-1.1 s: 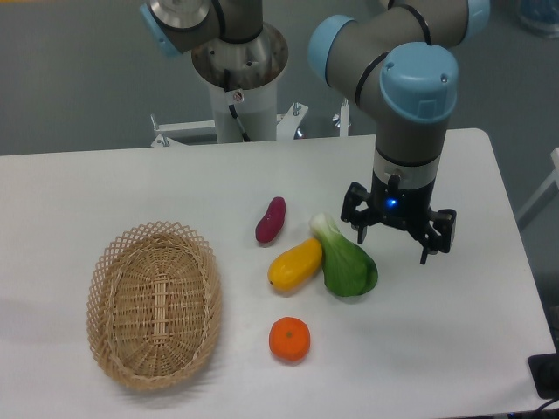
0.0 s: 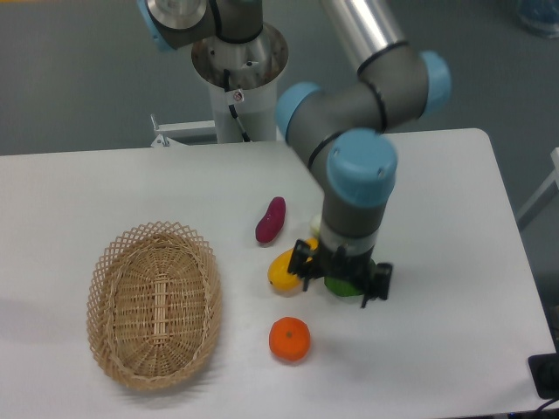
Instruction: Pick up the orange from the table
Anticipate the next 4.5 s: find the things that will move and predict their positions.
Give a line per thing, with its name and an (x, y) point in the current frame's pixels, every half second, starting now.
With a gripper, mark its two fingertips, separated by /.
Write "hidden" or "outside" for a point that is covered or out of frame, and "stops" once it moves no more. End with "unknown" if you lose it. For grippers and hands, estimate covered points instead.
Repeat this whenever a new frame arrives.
orange: (289, 340) (289, 340) (289, 340) (289, 340) (289, 340) (289, 340) (289, 341) (294, 342) (316, 335) (350, 307)
gripper: (362, 302)/(309, 287) (326, 328)/(276, 317) (318, 340)/(268, 334) (318, 341)/(269, 336) (314, 342)/(265, 336) (314, 342)/(267, 337) (309, 342)/(270, 338) (309, 343)/(275, 340) (332, 343)/(295, 337) (372, 317)/(331, 307)

